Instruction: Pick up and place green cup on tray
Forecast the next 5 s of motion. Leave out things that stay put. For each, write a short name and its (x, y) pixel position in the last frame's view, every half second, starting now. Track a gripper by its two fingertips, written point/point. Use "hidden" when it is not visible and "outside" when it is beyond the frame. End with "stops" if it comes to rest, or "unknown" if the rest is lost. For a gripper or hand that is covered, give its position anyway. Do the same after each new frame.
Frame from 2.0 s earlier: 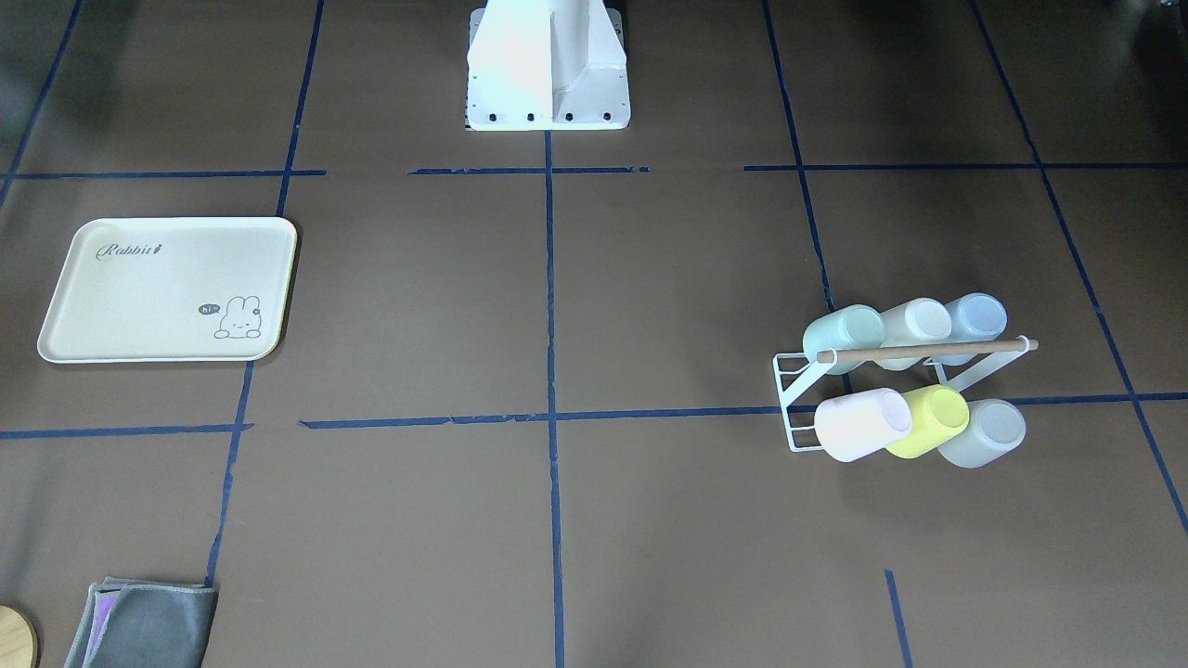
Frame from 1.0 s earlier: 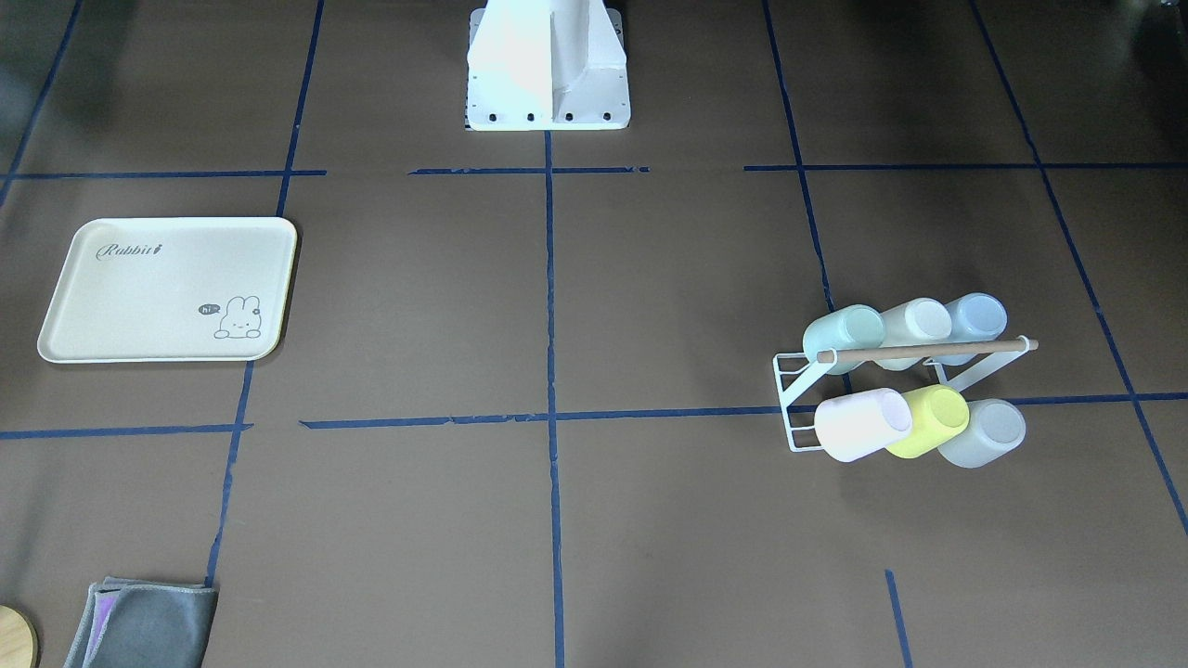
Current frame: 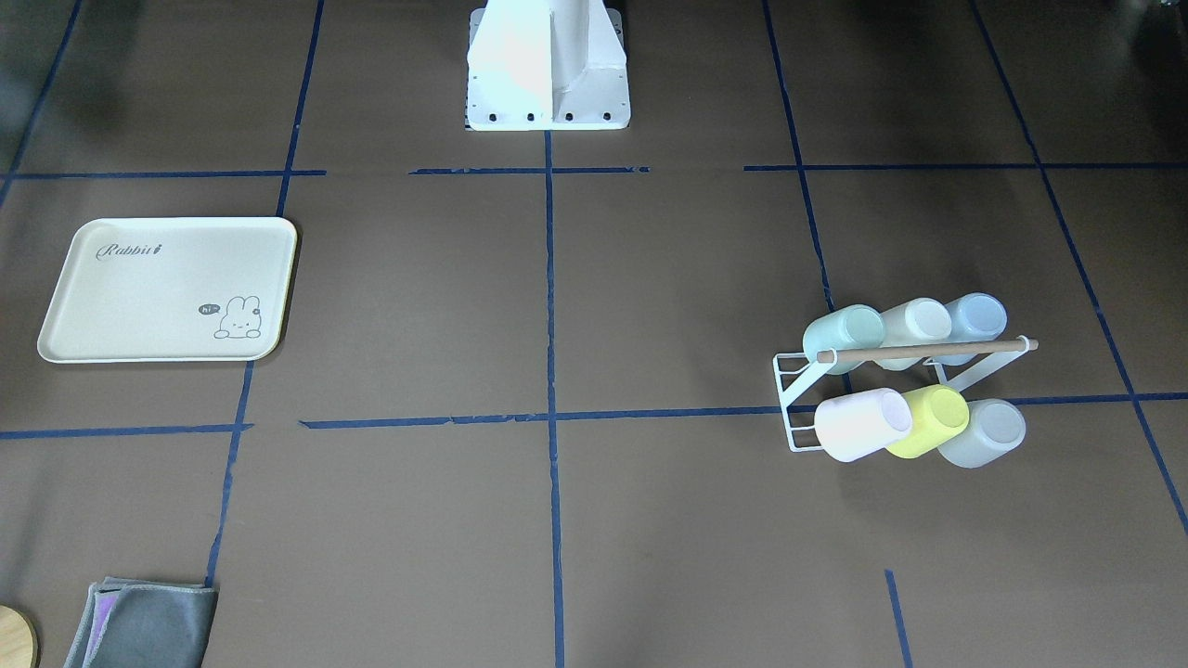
robot's right gripper: outside outside outside (17, 283)/outside (55, 277)/outside (70, 275)/(4, 277) (82, 272)/(20, 273) (85, 275)/(23, 275) (87, 279)/(26, 278) (86, 281)/(31, 280) (80, 283)/(38, 282)

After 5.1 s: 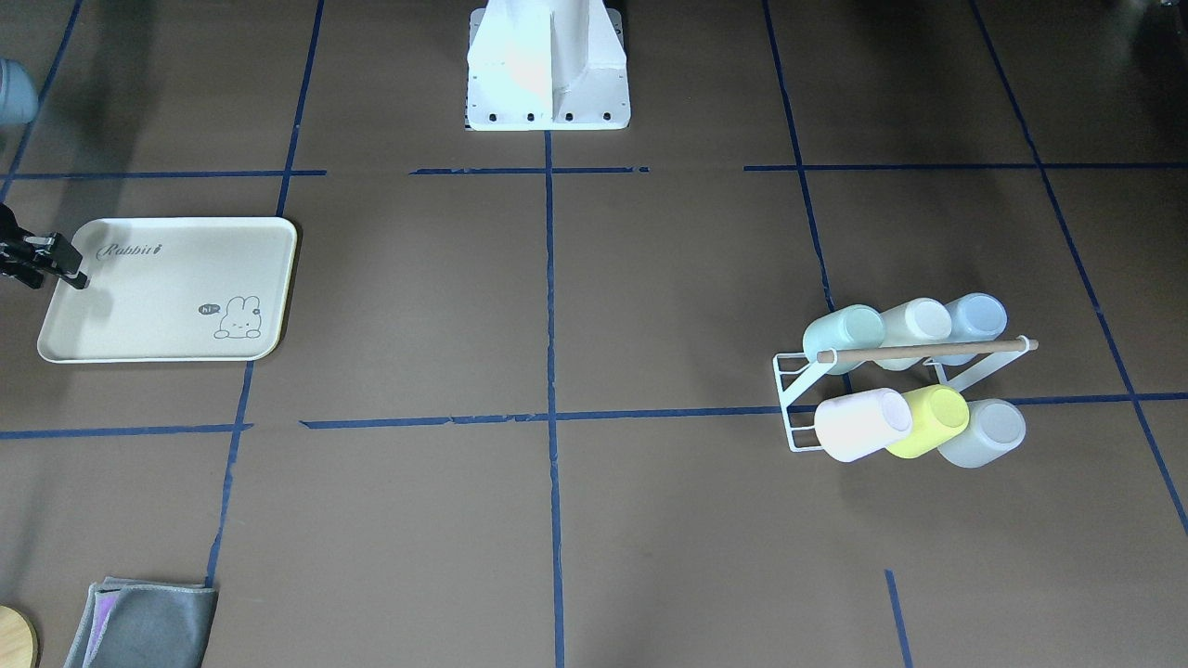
white rabbit tray: (169, 289) (172, 288) (175, 286) (178, 284) (217, 285) (259, 286) (374, 292) (456, 287) (506, 273) (543, 265) (545, 272)
robot's right gripper: (80, 283)/(38, 282) (73, 283)/(48, 283) (64, 282)/(59, 282) (66, 274)/(62, 274) (72, 258)/(69, 258) (137, 279)/(134, 279) (260, 287)/(256, 288) (378, 275)/(374, 275) (427, 257)/(424, 258) (439, 258)/(435, 258) (451, 259)/(431, 262)

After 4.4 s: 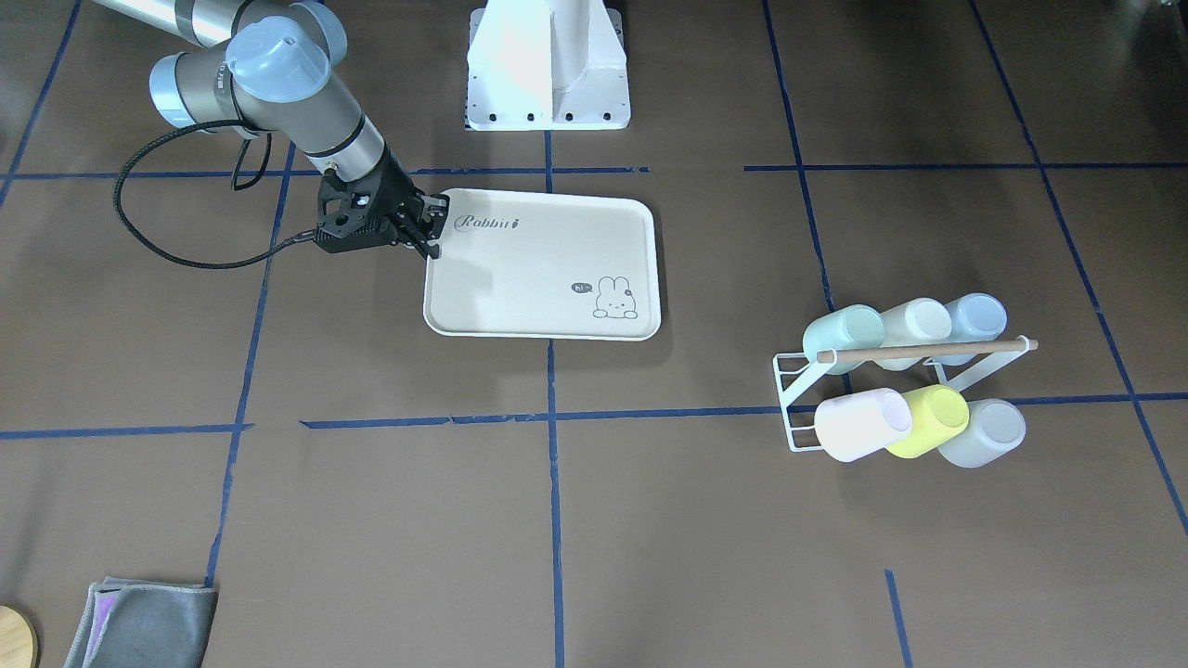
robot's left gripper: outside outside outside outside outside/(1161, 233) (1156, 253)/(1053, 220) (1078, 252)/(988, 220) (1009, 228)/(968, 199) (901, 235)/(921, 200) (831, 271)/(872, 231) (811, 308)/(856, 265)
robot's right gripper: (435, 256)/(432, 257) (443, 260)/(438, 261) (459, 263)/(406, 269) (395, 276)/(325, 275) (286, 298)/(203, 296) (177, 314)/(85, 313) (78, 312)/outside (16, 314)/outside stops

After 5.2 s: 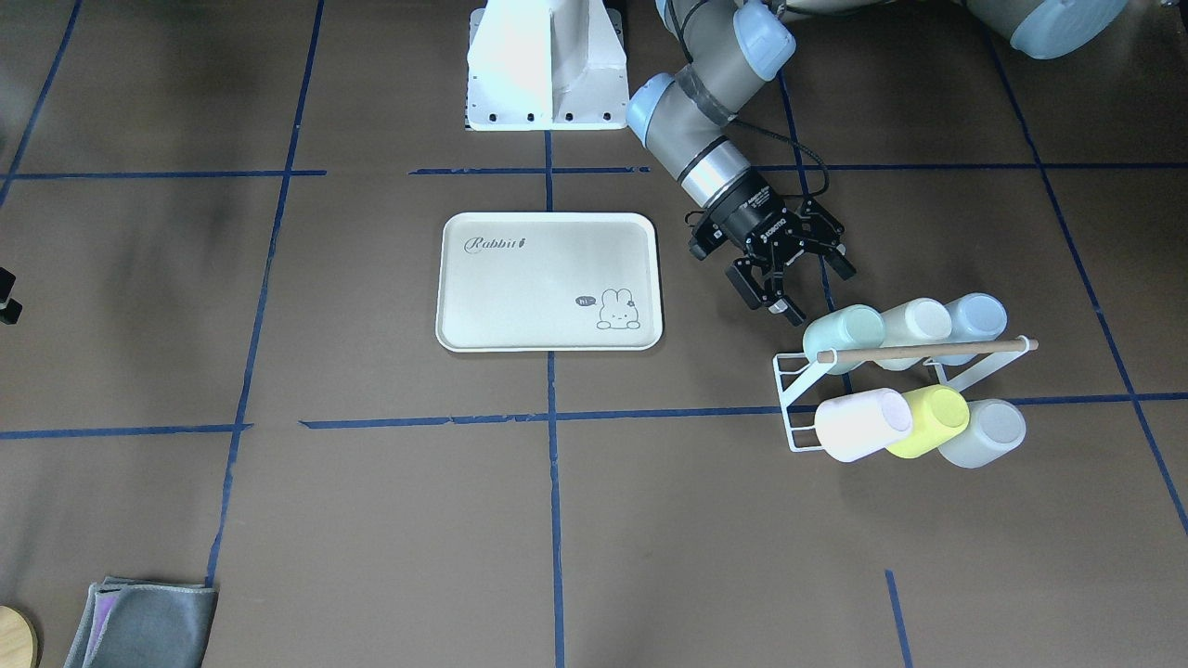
pale green cup: (843, 338) (843, 338) (843, 338) (845, 338) (848, 338) (851, 338) (856, 332) (863, 324) (868, 317) stops
robot's left gripper: (806, 323)/(852, 280) (807, 343)/(852, 300) (823, 355)/(868, 310) (831, 369)/(874, 324) (841, 372)/(881, 330) (851, 370)/(882, 337) (853, 364)/(884, 332) (868, 354)/(899, 323) (867, 349)/(898, 317) (864, 348)/(895, 317) (856, 345)/(887, 315)

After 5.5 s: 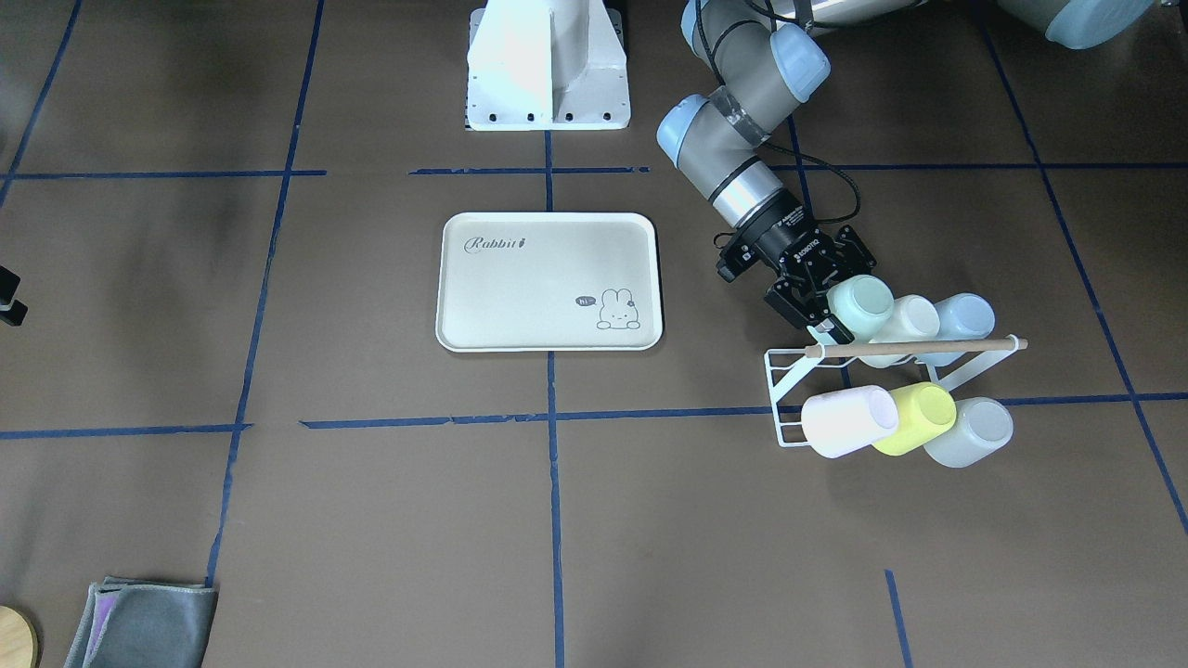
pale green cup: (858, 310) (871, 288) (885, 266) (888, 240) (843, 198) (761, 169) (669, 172) (623, 205) (589, 230) (571, 242) (553, 255)
robot's left gripper: (853, 343)/(884, 313) (855, 329)/(886, 300) (867, 315)/(899, 286) (910, 259)/(937, 237) (889, 203)/(885, 194) (778, 193)/(754, 184) (659, 204)/(625, 187) (614, 249)/(580, 224) (595, 268)/(563, 239) (577, 279)/(544, 251) (562, 287)/(530, 259)

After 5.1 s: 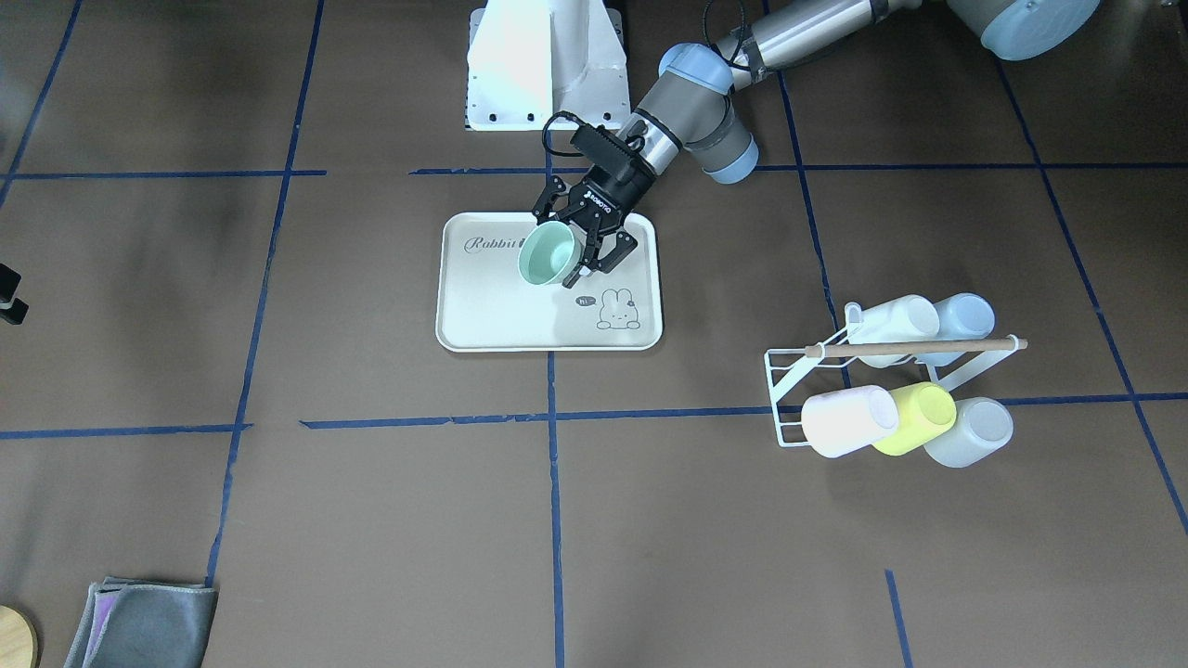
robot's left gripper: (561, 287)/(528, 259) (554, 289)/(520, 260) (556, 289)/(518, 258) (560, 290)/(518, 255) (564, 290)/(517, 252) (556, 281)/(506, 240) (564, 269)/(506, 224) (678, 305)/(609, 253) (952, 350)/(869, 300) outside/(1138, 318) outside
robot's right gripper: (19, 315)/outside (19, 314)/outside (19, 315)/outside (19, 315)/outside (19, 315)/outside (19, 315)/outside (19, 315)/outside (21, 315)/outside (23, 318)/outside (16, 320)/outside outside

